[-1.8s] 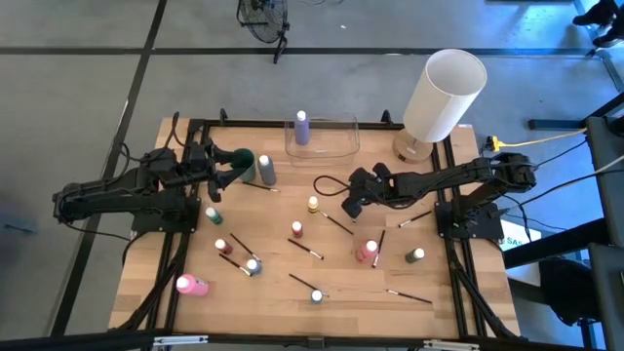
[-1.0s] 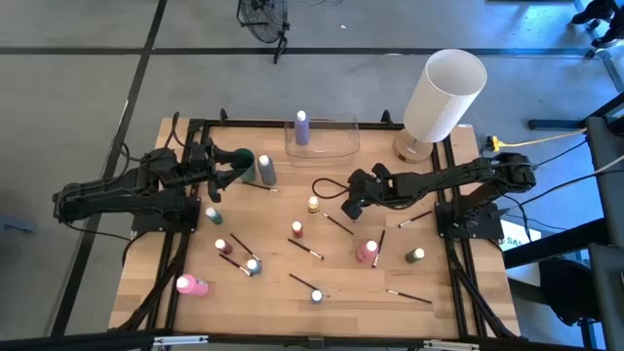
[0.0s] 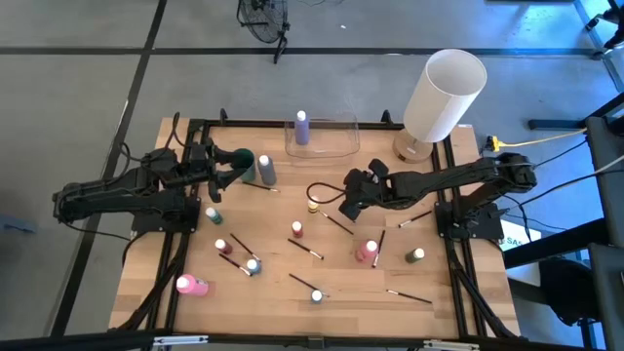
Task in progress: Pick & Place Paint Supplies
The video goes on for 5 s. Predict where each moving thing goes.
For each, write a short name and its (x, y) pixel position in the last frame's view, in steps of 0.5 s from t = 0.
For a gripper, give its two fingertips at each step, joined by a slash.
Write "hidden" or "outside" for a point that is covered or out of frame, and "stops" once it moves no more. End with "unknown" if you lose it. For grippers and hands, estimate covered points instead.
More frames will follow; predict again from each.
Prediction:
small orange paint bottle: hidden hidden (327, 200) (322, 201) (318, 202) (318, 202) (317, 201) (317, 201) (316, 200) (311, 192) (307, 191)
robot's left gripper: (245, 155)/(248, 169) (255, 158)/(258, 171) (271, 166)/(271, 181) (294, 191)/(293, 207) (309, 191)/(309, 208) (316, 197)/(316, 213) (317, 198)/(317, 213) (317, 200)/(317, 211) (317, 201)/(317, 211) (315, 194)/(316, 203) (312, 186)/(312, 197)
robot's right gripper: (347, 188)/(352, 181) (339, 189)/(344, 181) (330, 195)/(334, 187) (319, 203)/(322, 194) (313, 206)/(315, 197) (312, 205)/(314, 196) (312, 205)/(314, 196) (312, 205)/(314, 196) (311, 207)/(313, 196) (325, 205)/(333, 183) (331, 208)/(340, 186)

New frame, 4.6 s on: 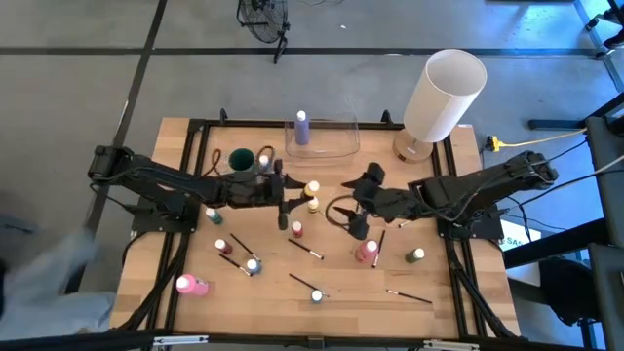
robot's left gripper: (313, 189)/(314, 199) (313, 188)/(313, 199) (314, 193)/(314, 204) (315, 193)/(315, 204) (315, 194)/(315, 205) (315, 194)/(315, 205) (314, 193)/(315, 205) (317, 194)/(317, 206) (317, 198)/(317, 210) (313, 194)/(312, 214) (314, 186)/(314, 207)
robot's right gripper: (332, 206)/(339, 184) (329, 207)/(337, 185) (315, 212)/(323, 187) (313, 217)/(319, 192) (308, 217)/(313, 192) (307, 215)/(312, 191) (307, 210)/(310, 193) (308, 206)/(310, 197) stops

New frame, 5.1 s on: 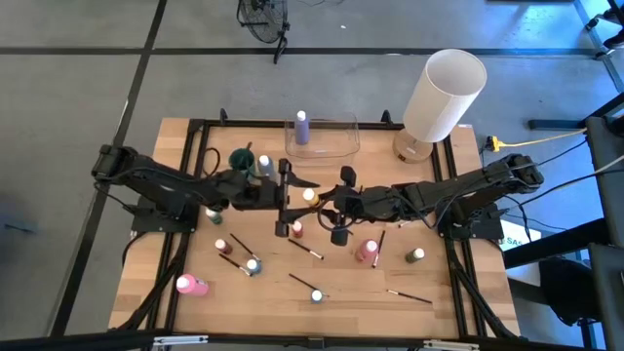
small orange paint bottle: (312, 199) (312, 199) (312, 197) (312, 197) (312, 197) (312, 197) (312, 197) (312, 198) (311, 197) (308, 195) (303, 162)
robot's left gripper: (318, 186)/(318, 207) (304, 180)/(303, 201) (300, 184)/(295, 205) (307, 184)/(302, 204) (312, 183)/(307, 203) (316, 184)/(311, 204) (317, 185)/(312, 204) (317, 192)/(314, 202) (316, 191)/(313, 201) (312, 187)/(310, 196) (308, 163)/(307, 172)
robot's right gripper: (310, 207)/(312, 198) (310, 207)/(312, 199) (310, 205)/(312, 197) (310, 205)/(312, 197) (310, 206)/(312, 197) (311, 206)/(312, 197) (311, 206)/(313, 198) (312, 206)/(313, 198) (311, 207)/(313, 196) (315, 206)/(320, 187) (327, 221)/(332, 200)

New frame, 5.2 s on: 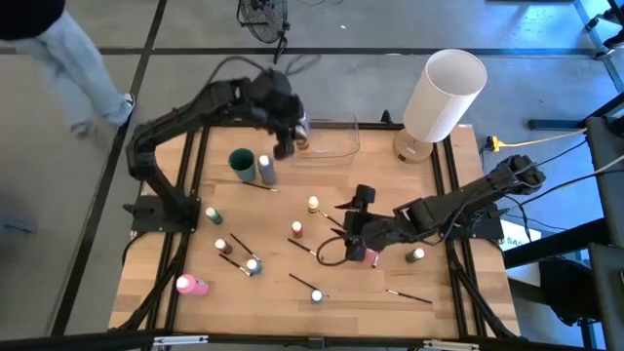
small orange paint bottle: (301, 141) (301, 144) (301, 146) (299, 144) (297, 151) hidden hidden hidden hidden (295, 157) (295, 157)
robot's left gripper: (305, 135)/(305, 143) (303, 131)/(304, 137) (302, 136)/(304, 141) (301, 134)/(303, 140) (300, 139)/(302, 145) (301, 145)/(303, 151) (301, 147)/(303, 153) (301, 147)/(303, 154) (301, 143)/(304, 153) (291, 137)/(293, 148) (268, 175)/(266, 187)

